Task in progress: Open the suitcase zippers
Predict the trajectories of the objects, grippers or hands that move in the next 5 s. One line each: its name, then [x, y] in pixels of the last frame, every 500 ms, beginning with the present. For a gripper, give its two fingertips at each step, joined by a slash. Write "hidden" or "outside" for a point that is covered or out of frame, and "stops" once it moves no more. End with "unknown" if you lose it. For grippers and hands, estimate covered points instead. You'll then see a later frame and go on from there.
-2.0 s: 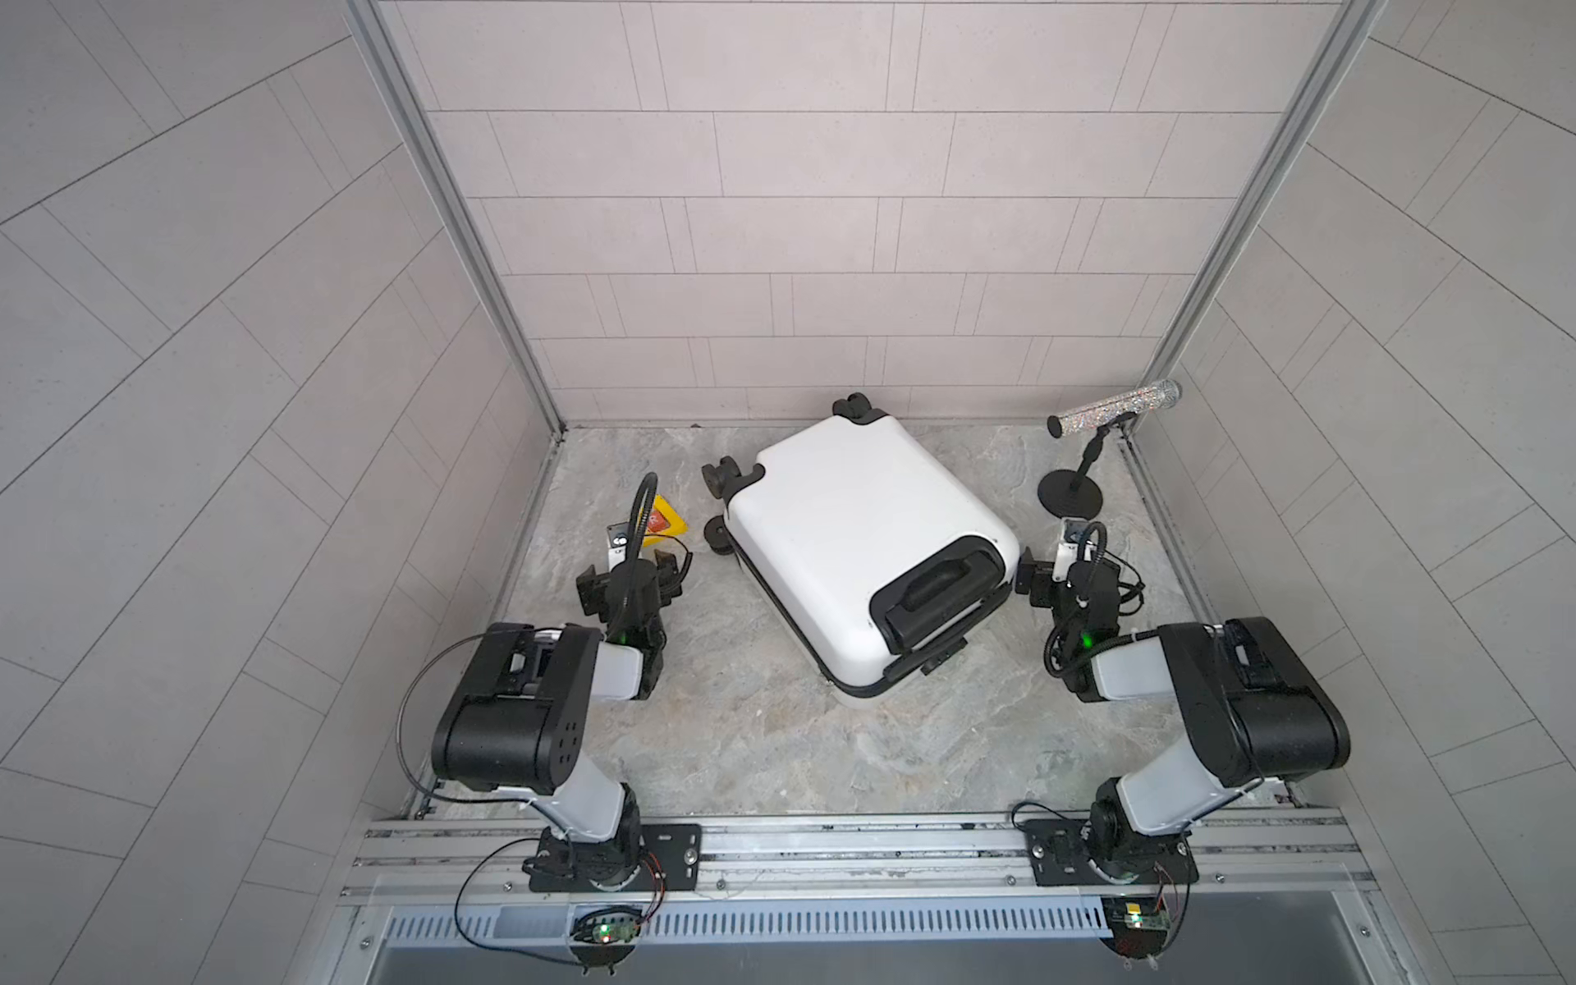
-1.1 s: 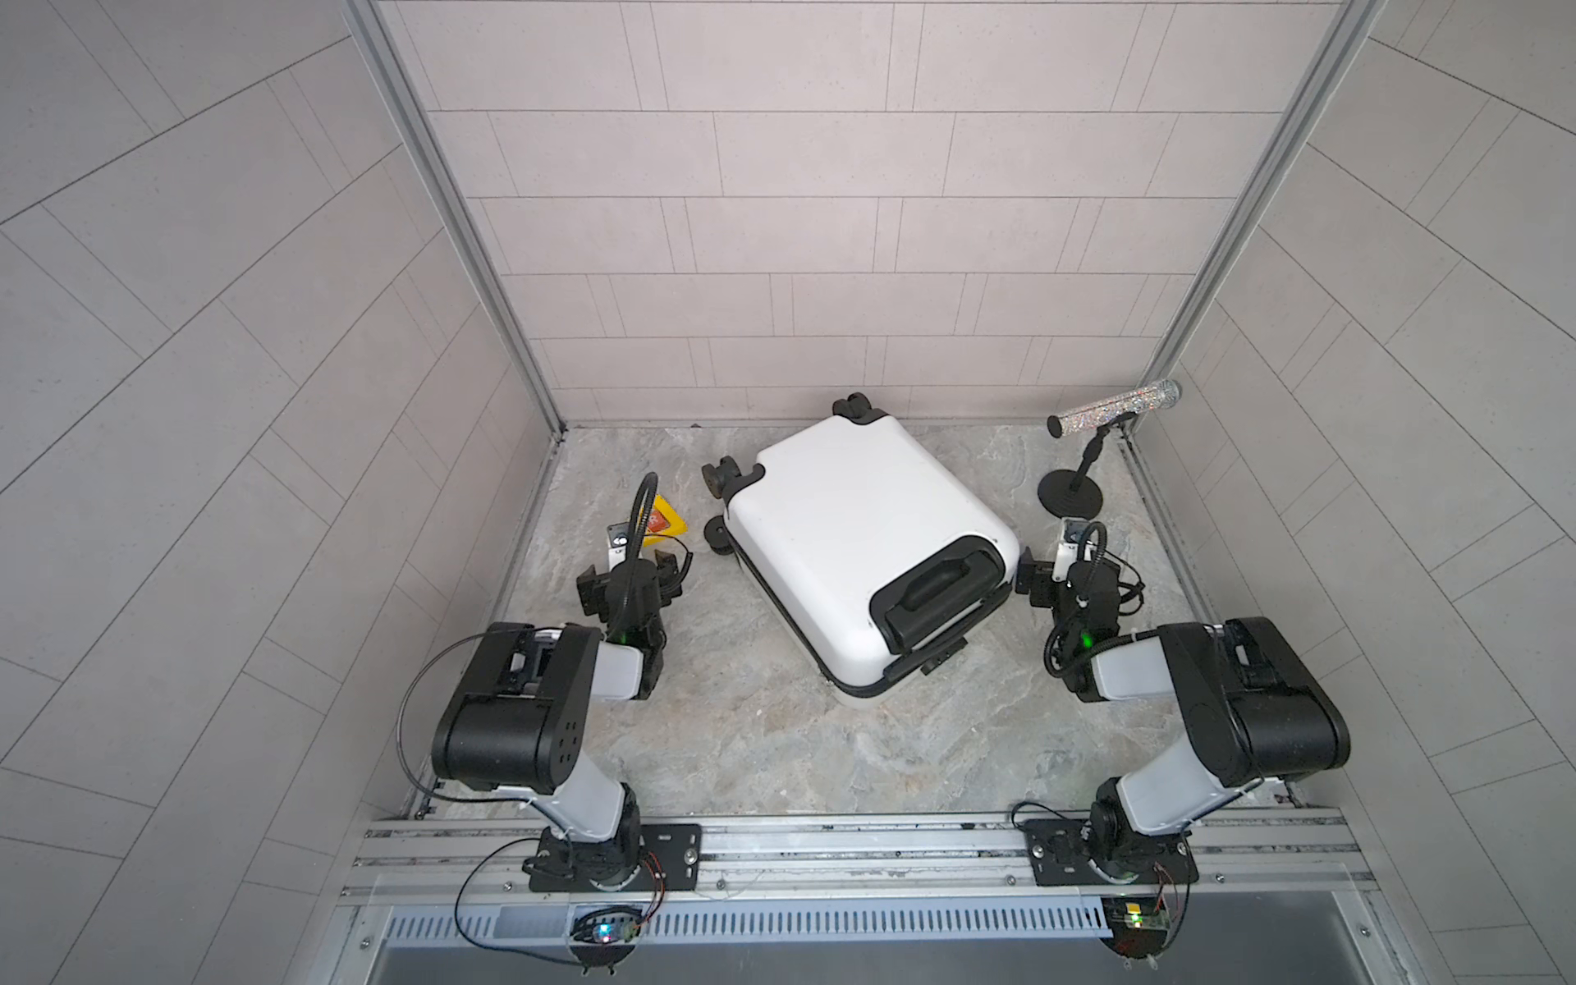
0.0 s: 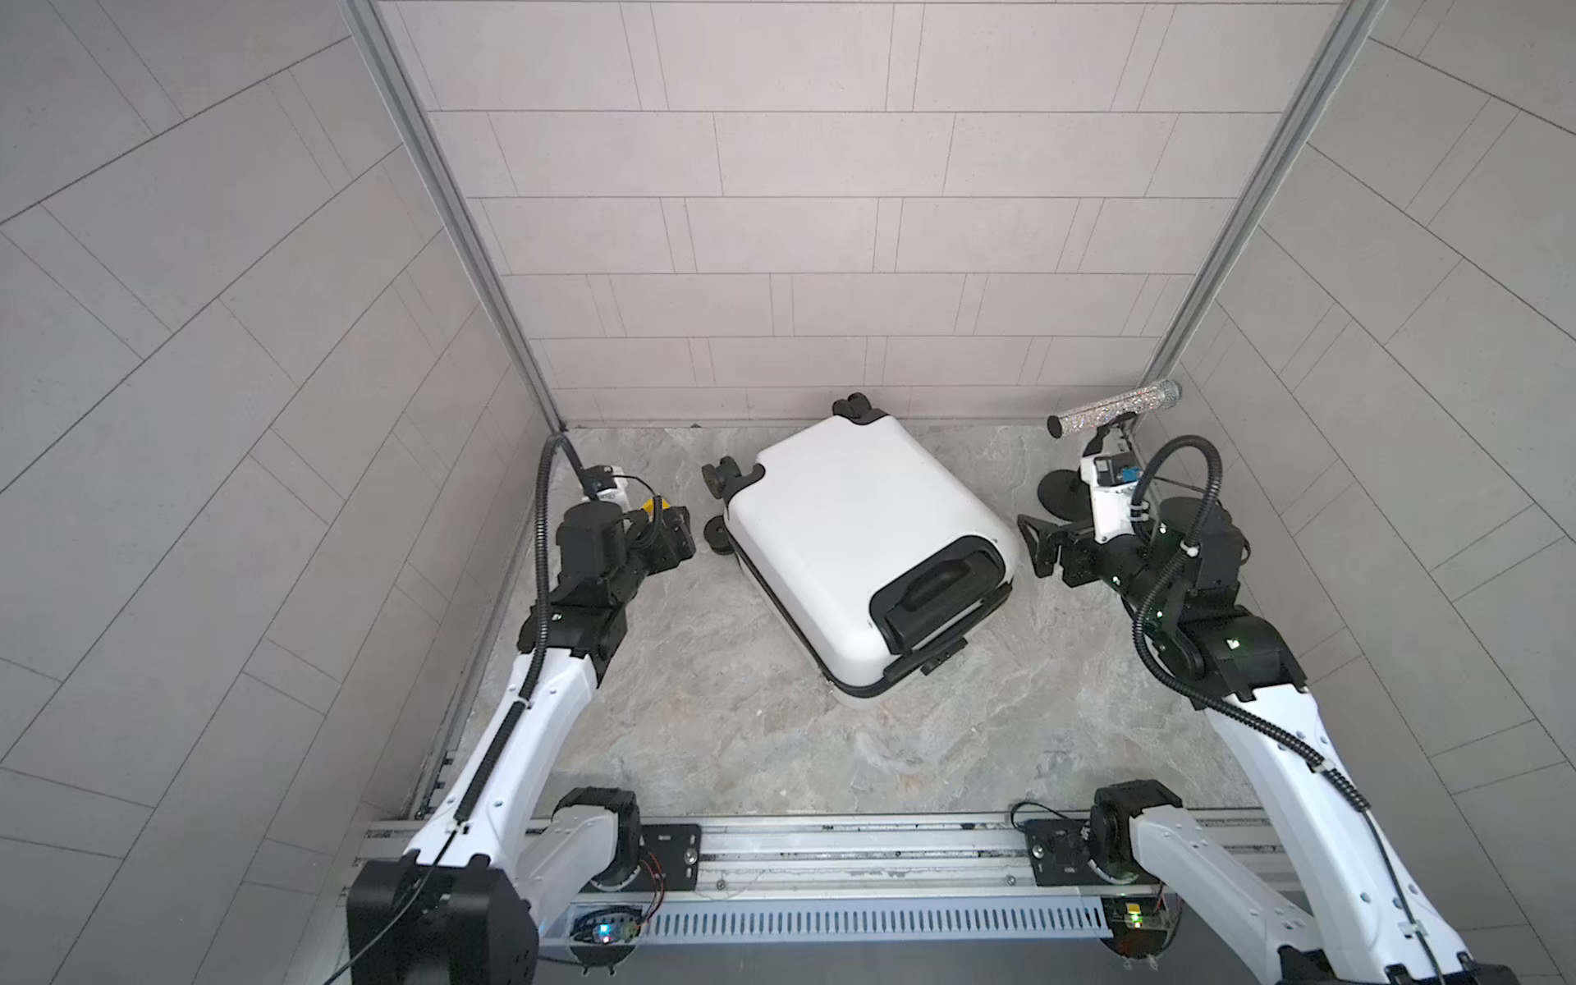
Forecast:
left gripper: [687, 510]/[689, 547] [717, 517]/[726, 539] [735, 504]/[748, 519] [740, 497]/[752, 512] [744, 490]/[756, 505] [730, 501]/[738, 524] [718, 529]/[720, 555] [730, 571]/[733, 591] [760, 601]/[769, 618] [773, 626]/[782, 639] [777, 629]/[786, 641]
right gripper: [1020, 520]/[1044, 542] [946, 569]/[970, 606] [941, 602]/[966, 630] [922, 619]/[948, 640] [904, 635]/[931, 650] [895, 623]/[917, 643] [889, 600]/[903, 624] [889, 577]/[899, 602] [889, 569]/[899, 594] [888, 558]/[898, 583] [886, 547]/[896, 571]

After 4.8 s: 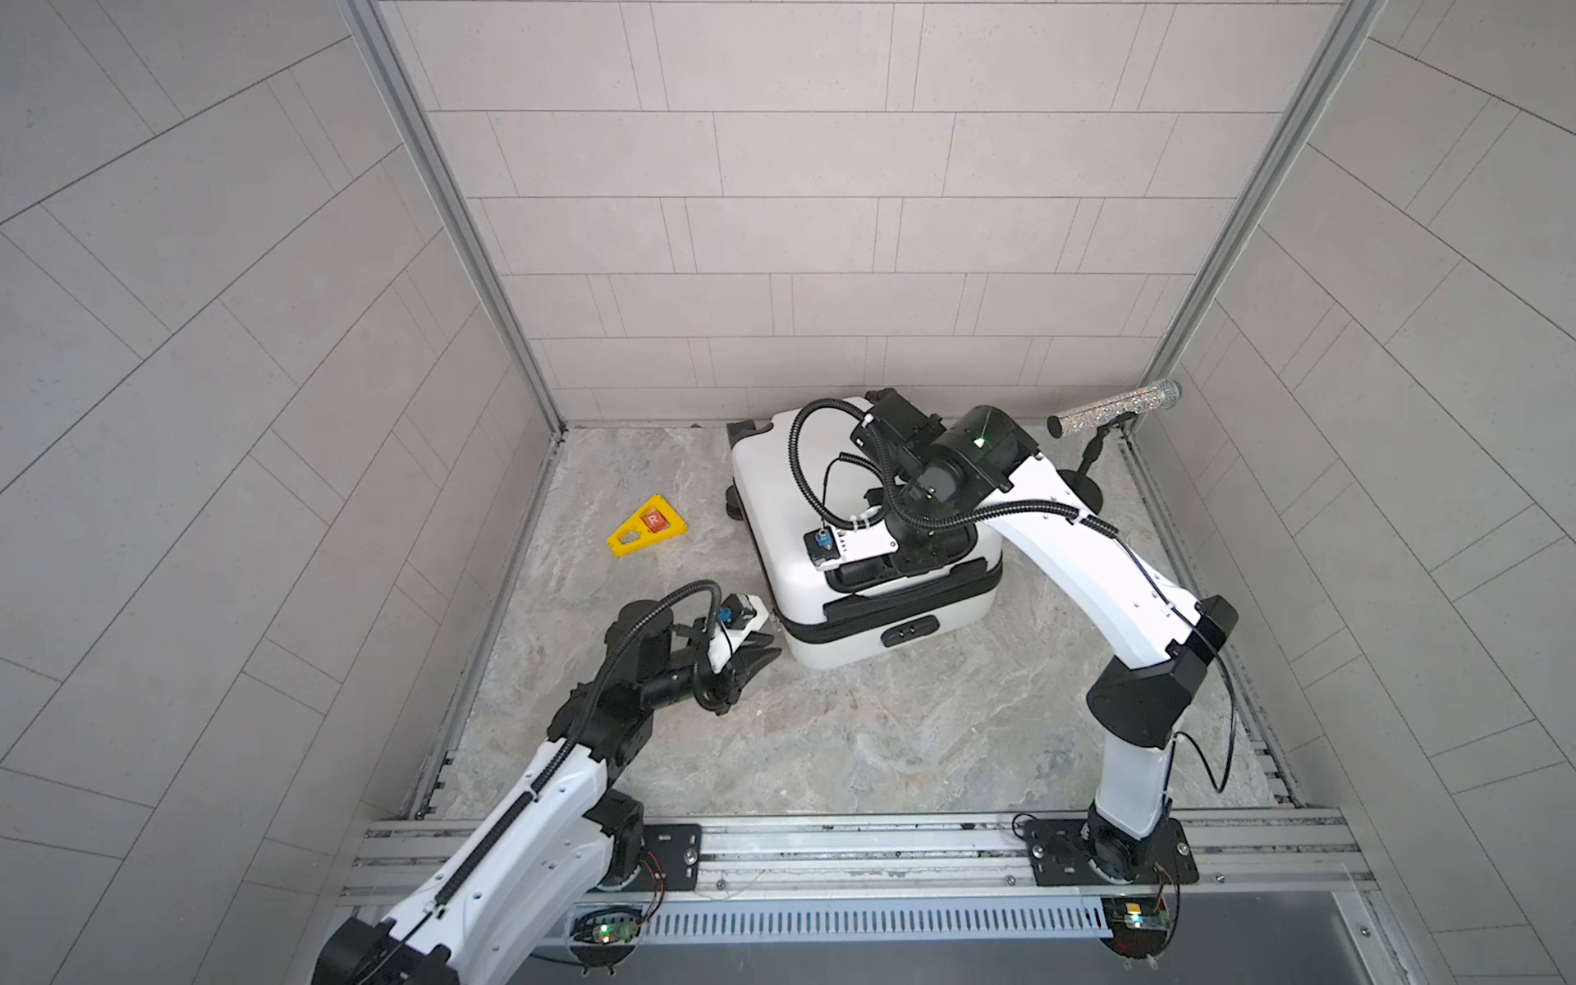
left gripper: [773, 635]/[783, 648] [783, 621]/[791, 630] [790, 625]/[795, 635] [774, 614]/[786, 635] [780, 617]/[792, 637] [789, 616]/[799, 632] [798, 613]/[806, 623] [803, 616]/[808, 623] [792, 617]/[797, 623] [788, 615]/[793, 621] [810, 625]/[815, 632]
right gripper: [886, 547]/[896, 571] [886, 547]/[896, 571] [884, 540]/[892, 564] [882, 535]/[889, 559] [897, 540]/[906, 564] [906, 543]/[916, 567] [909, 544]/[918, 569] [909, 544]/[918, 569] [899, 546]/[906, 571] [870, 544]/[872, 568] [836, 550]/[832, 574]

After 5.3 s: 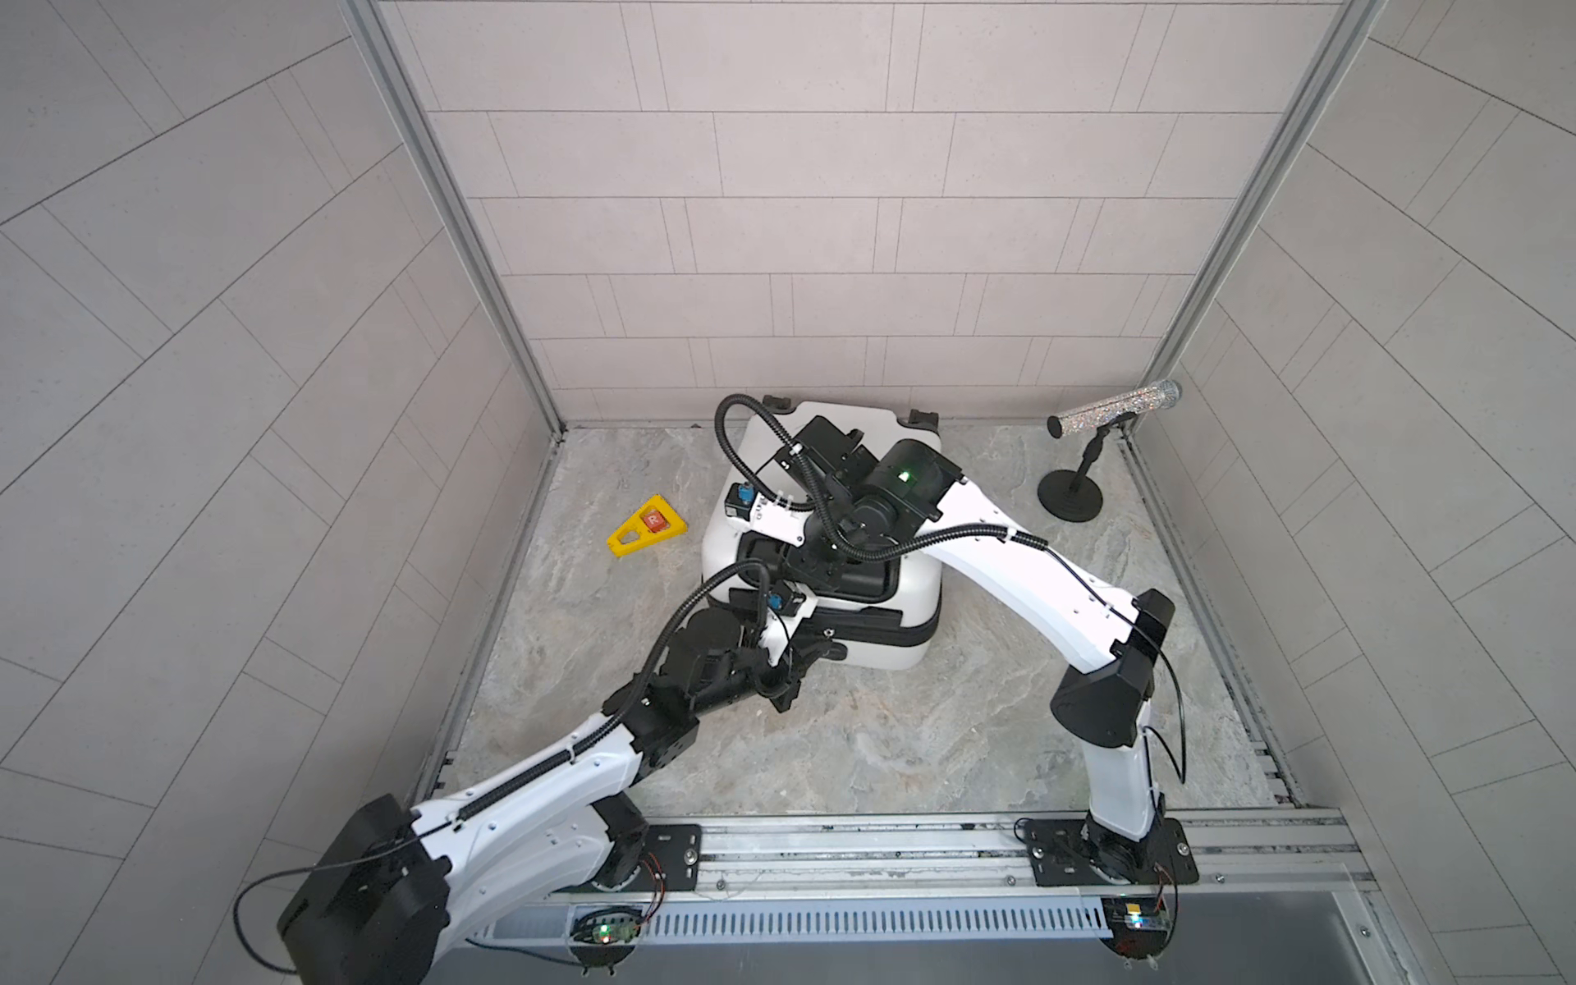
left gripper: [830, 635]/[835, 643] [846, 638]/[851, 646] [853, 632]/[857, 643] [823, 612]/[818, 640] [795, 601]/[790, 624] [805, 591]/[800, 616] [810, 594]/[805, 618] stops
right gripper: [820, 557]/[813, 581] [792, 562]/[783, 587] [785, 570]/[778, 595] [837, 584]/[850, 612] [899, 621]/[916, 638] [915, 653]/[929, 668] [916, 670]/[935, 663] [913, 675]/[936, 650] [907, 665]/[931, 645] [913, 650]/[922, 645] [932, 641]/[937, 638]

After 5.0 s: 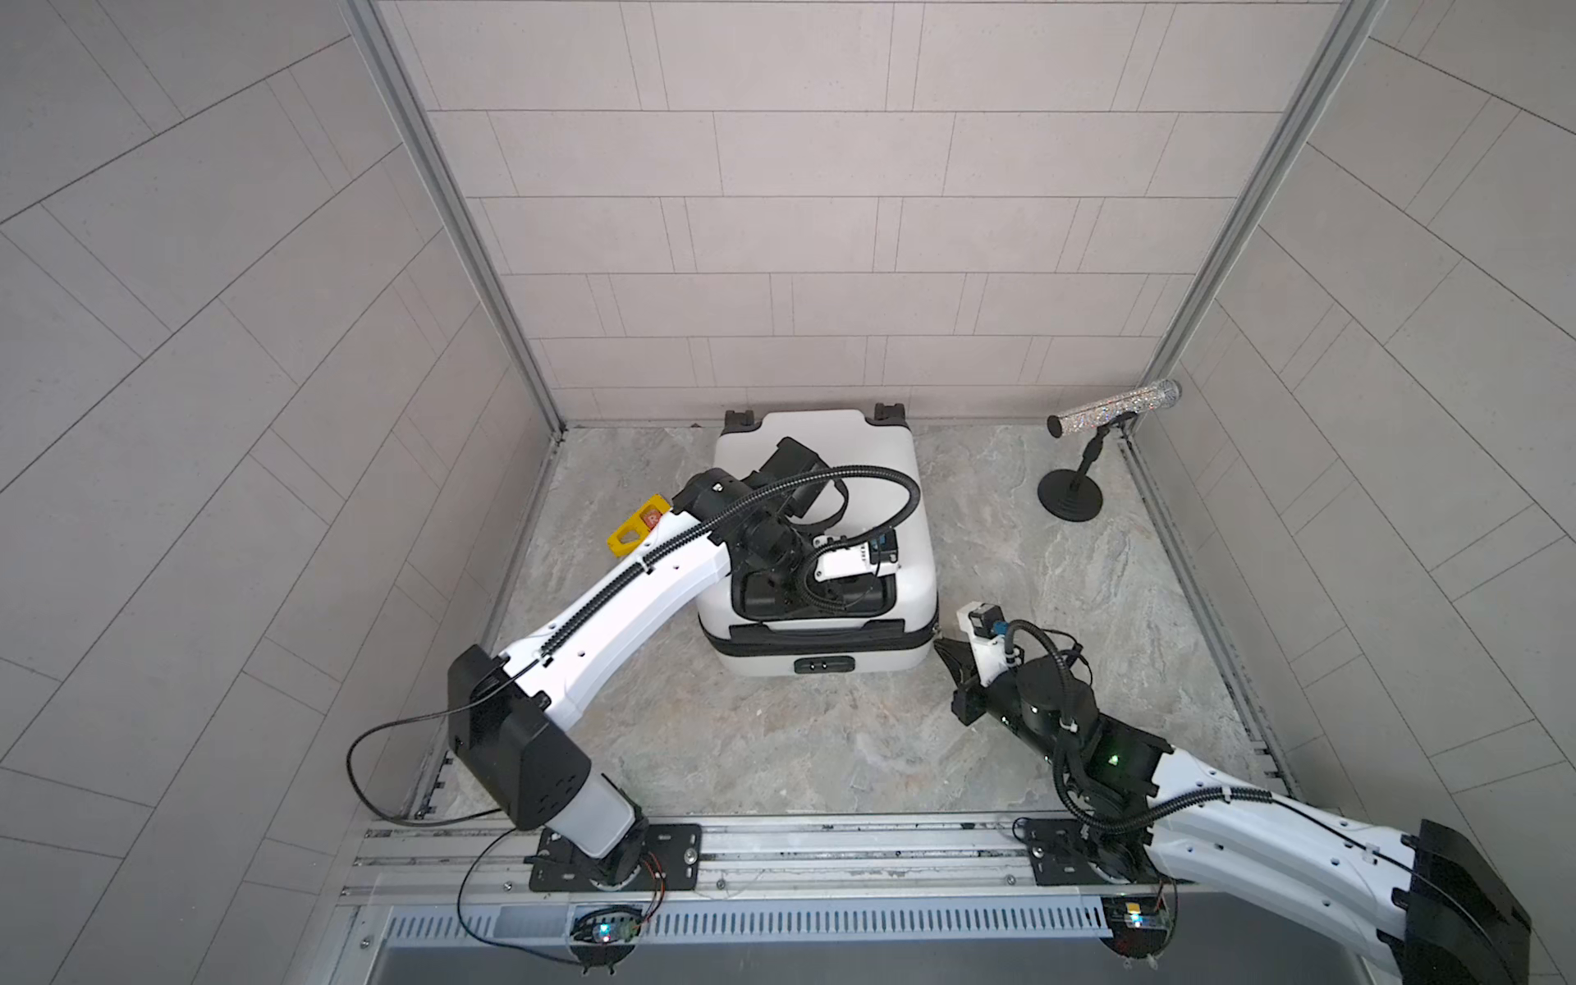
white hard-shell suitcase: [818, 542] [813, 562] [813, 581] [813, 581] [808, 582] [791, 585] [756, 591] stops
left gripper: [813, 584]/[813, 608] [799, 625]/[799, 649] [791, 653]/[788, 678] [795, 643]/[789, 668] [783, 562]/[772, 597] [755, 509]/[749, 556] [759, 507]/[751, 554] [759, 508]/[751, 555] [759, 510]/[751, 557] [761, 510]/[751, 557] [781, 516]/[766, 561]
right gripper: [933, 640]/[938, 638] [937, 601]/[942, 596] [932, 535]/[937, 533] [939, 539]/[949, 560] [910, 593]/[926, 624] [866, 648]/[888, 663] [835, 657]/[864, 621] [918, 612]/[937, 616] [891, 605]/[906, 592] stops

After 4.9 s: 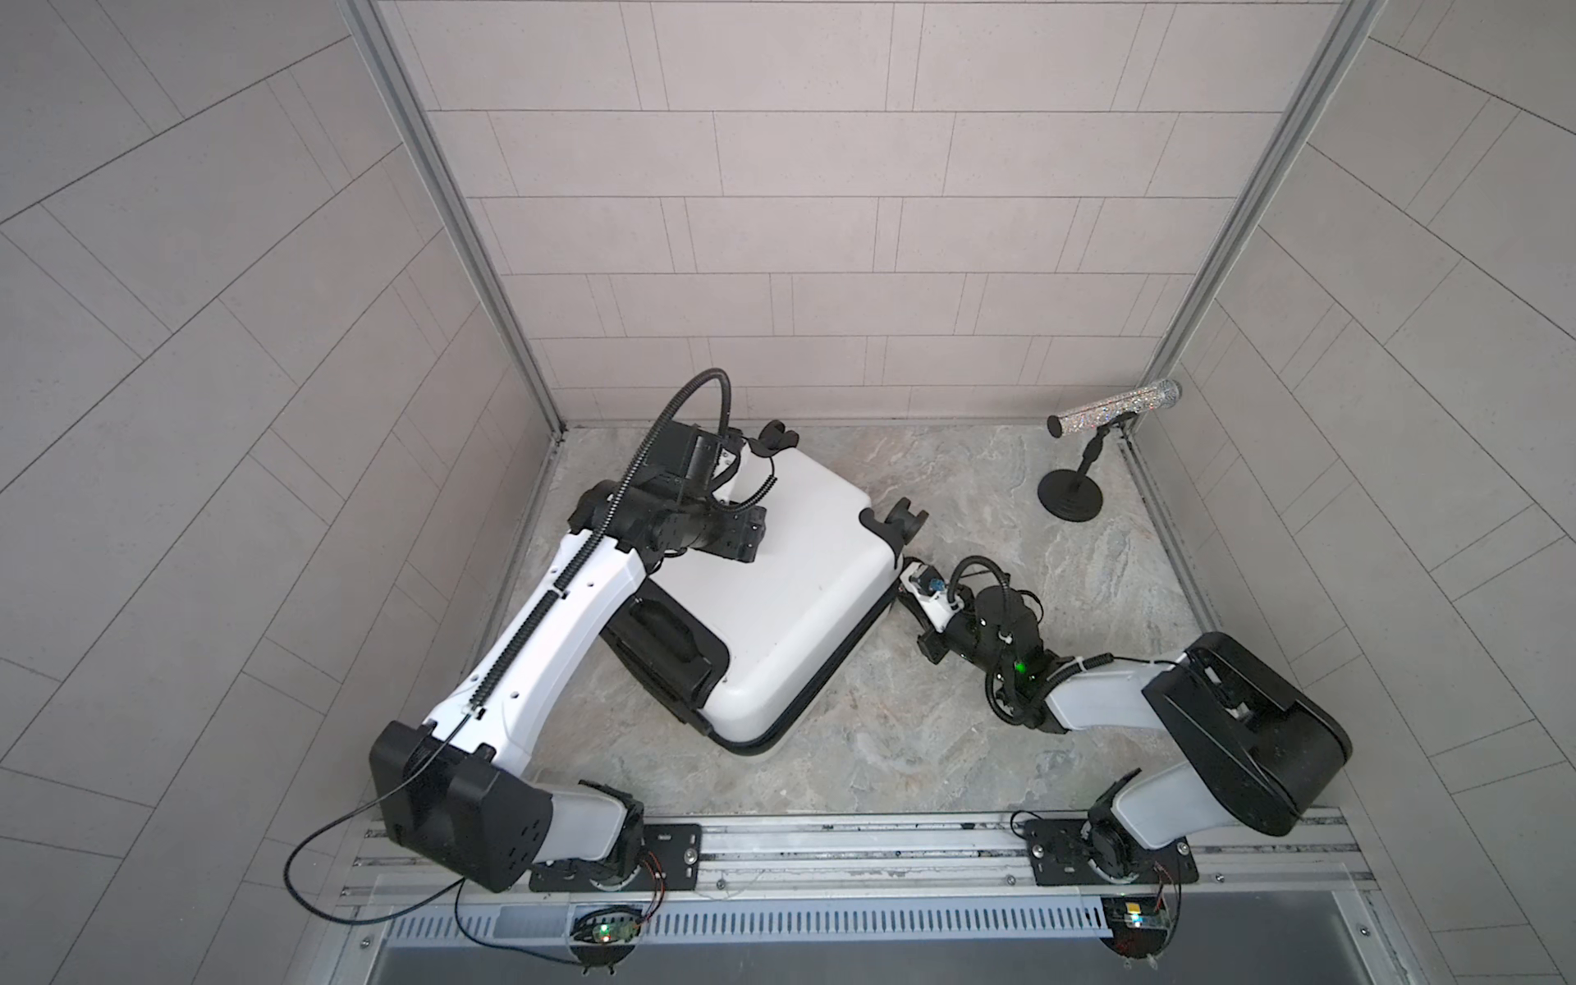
left gripper: [763, 512]/[751, 559] [852, 531]/[827, 568] [924, 554]/[893, 587] [941, 564]/[905, 593] [933, 564]/[899, 592] [919, 583]/[889, 611] [904, 624]/[878, 650] [891, 641]/[866, 664] [880, 657]/[854, 677] [852, 613]/[823, 645] [818, 586]/[788, 630]
right gripper: [894, 591]/[901, 584] [877, 645]/[884, 638] [881, 643]/[888, 636] [882, 643]/[889, 635] [884, 642]/[892, 635] [889, 613]/[896, 606] [885, 556]/[889, 549] [886, 530]/[890, 523] [915, 523]/[928, 513] [899, 593]/[918, 559] [862, 704]/[869, 672]

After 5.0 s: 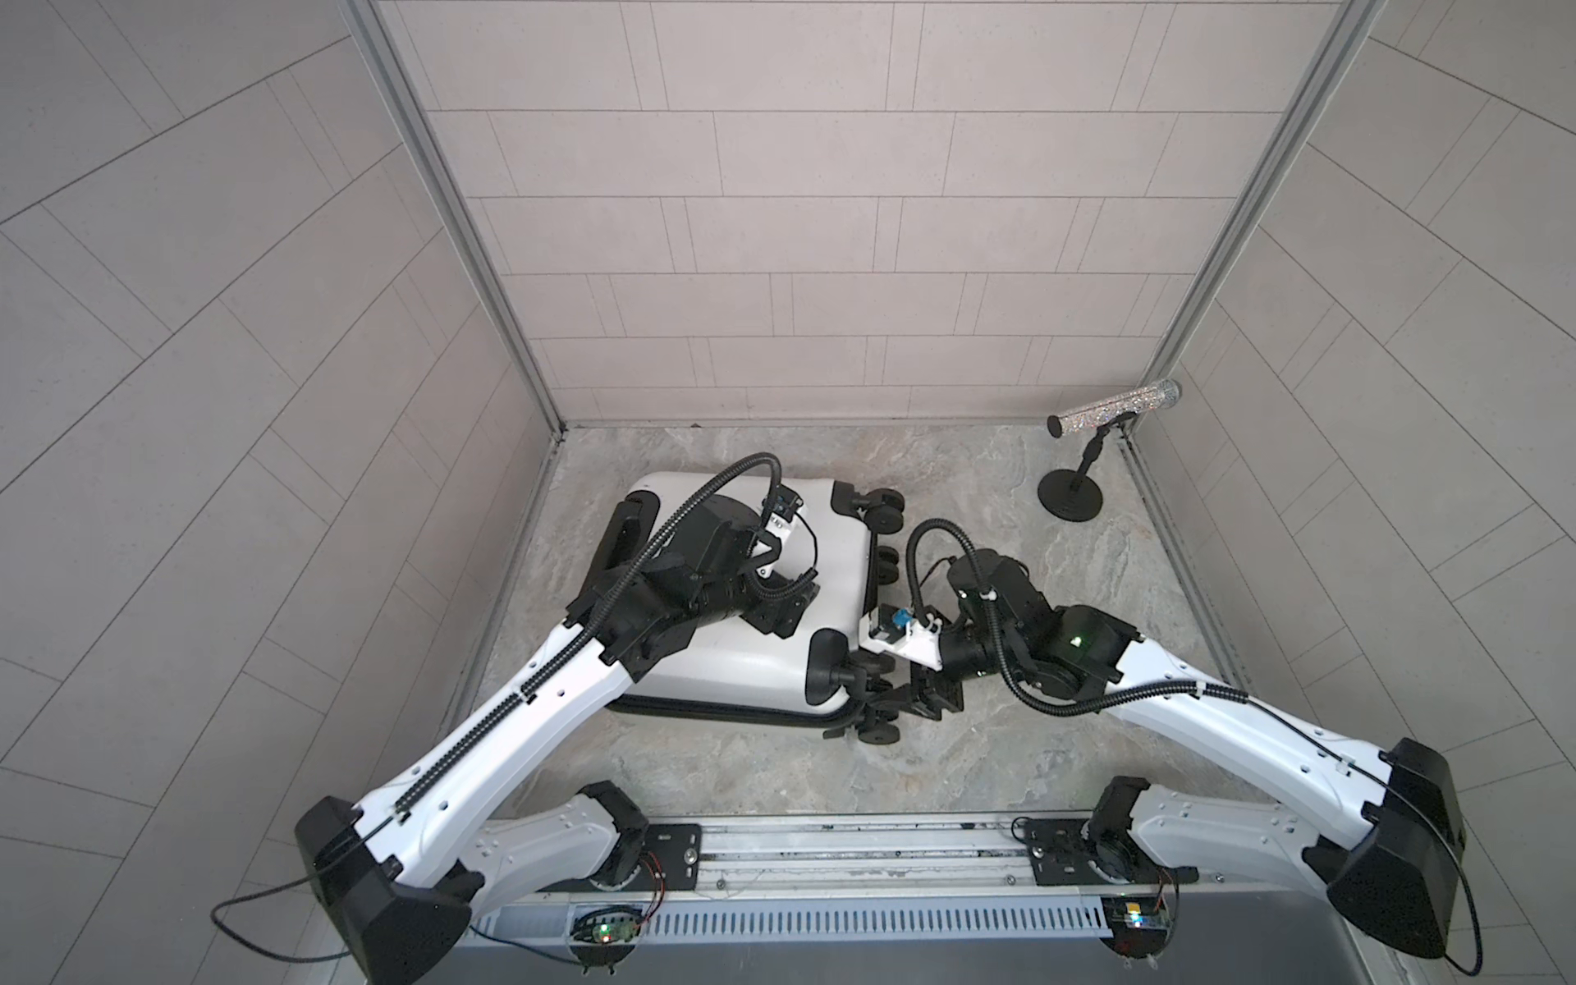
white hard-shell suitcase: [726, 598] [726, 598] [726, 584] [759, 532] [768, 521] stops
left gripper: [818, 586]/[788, 630] [820, 579]/[791, 623] [793, 571]/[763, 618] [764, 647]/[743, 686] [772, 661]/[752, 696] [793, 653]/[773, 682] [799, 662]/[780, 692] [793, 672]/[776, 702] [795, 675]/[778, 704] [793, 712]/[776, 746] [808, 739]/[793, 776]
right gripper: [862, 704]/[869, 672] [842, 699]/[850, 672] [837, 611]/[845, 584] [848, 508]/[855, 481] [848, 490]/[855, 463] [845, 495]/[852, 468] [845, 494]/[852, 467] [847, 488]/[855, 460] [852, 470]/[859, 443] [896, 384]/[906, 360] [891, 352]/[904, 330]

